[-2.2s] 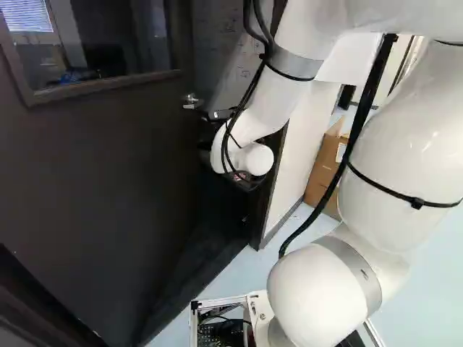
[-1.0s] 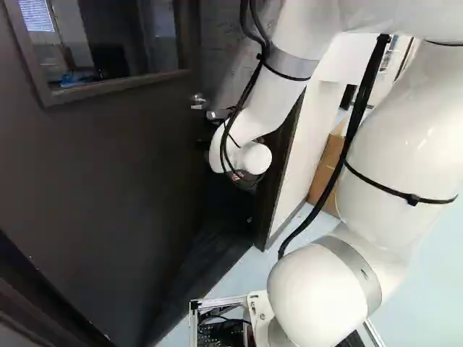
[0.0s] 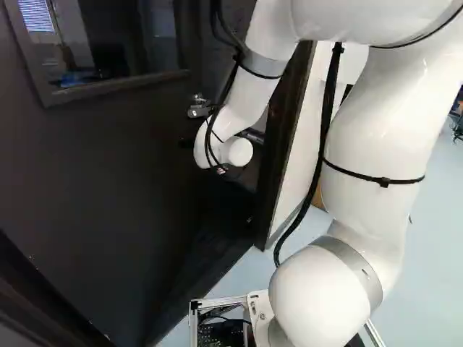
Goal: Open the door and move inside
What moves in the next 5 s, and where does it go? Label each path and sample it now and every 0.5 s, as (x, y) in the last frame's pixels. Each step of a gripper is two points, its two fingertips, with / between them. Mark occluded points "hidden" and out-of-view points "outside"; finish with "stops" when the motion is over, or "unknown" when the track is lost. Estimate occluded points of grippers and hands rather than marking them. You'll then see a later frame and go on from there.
dark door with window: (108, 147) (105, 146) (101, 145) (94, 145) (88, 145) (80, 146) (74, 147) (66, 150) (54, 156) (41, 166) (30, 175)
robot's right gripper: (182, 138)/(210, 132) (169, 139)/(197, 132) (155, 141)/(183, 132) (143, 143)/(172, 132) (131, 143)/(160, 132) (121, 143)/(152, 133) (110, 144)/(142, 134) (94, 149)/(128, 138) (73, 156)/(111, 141) (53, 164)/(92, 146) (44, 168)/(84, 148)

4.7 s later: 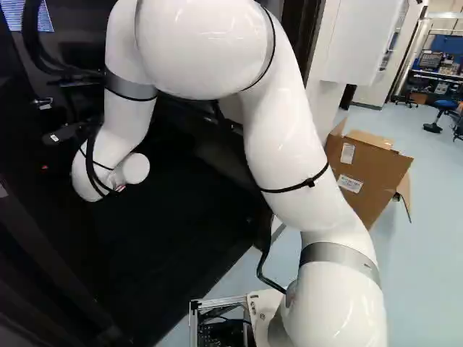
dark door with window: (35, 171) (26, 178) (20, 183) stops
robot's right gripper: (46, 167)/(86, 147) (44, 168)/(84, 148) (52, 166)/(92, 147) (68, 164)/(107, 146) (75, 164)/(113, 146) (87, 163)/(124, 146) (105, 160)/(141, 146) (120, 159)/(155, 146) (135, 158)/(168, 146) (149, 158)/(182, 146) (163, 156)/(195, 146)

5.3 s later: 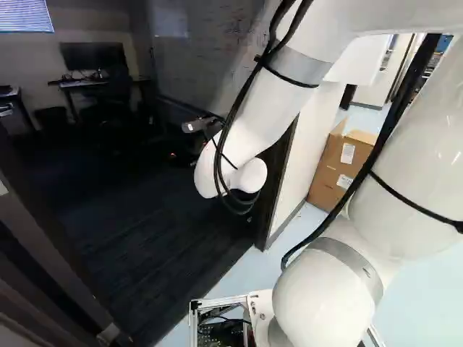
dark door with window: (20, 184) (20, 184) (20, 184) (20, 184) (33, 175) (45, 167) (59, 158) (68, 152) (77, 147) (85, 145) (93, 146)
robot's right gripper: (172, 154)/(203, 144) (186, 151)/(216, 143) (198, 149)/(229, 143) (209, 146)/(239, 141) stops

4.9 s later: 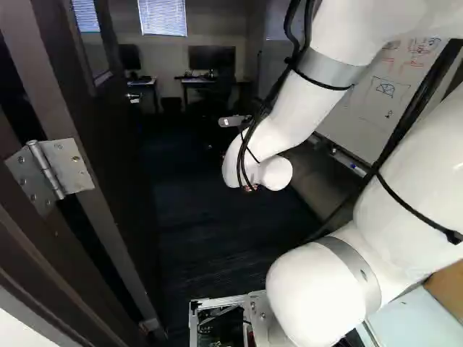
dark door with window: (92, 145) (98, 148) (88, 158) (78, 168) (71, 178) (65, 188) (58, 202) (52, 221) (39, 258) (27, 300) (21, 319)

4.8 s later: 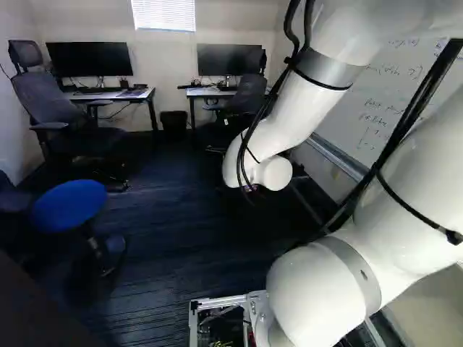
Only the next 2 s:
robot's right gripper: (209, 146)/(239, 141) (209, 146)/(239, 141) (211, 146)/(241, 142) (221, 149)/(251, 146) (235, 155)/(266, 153)

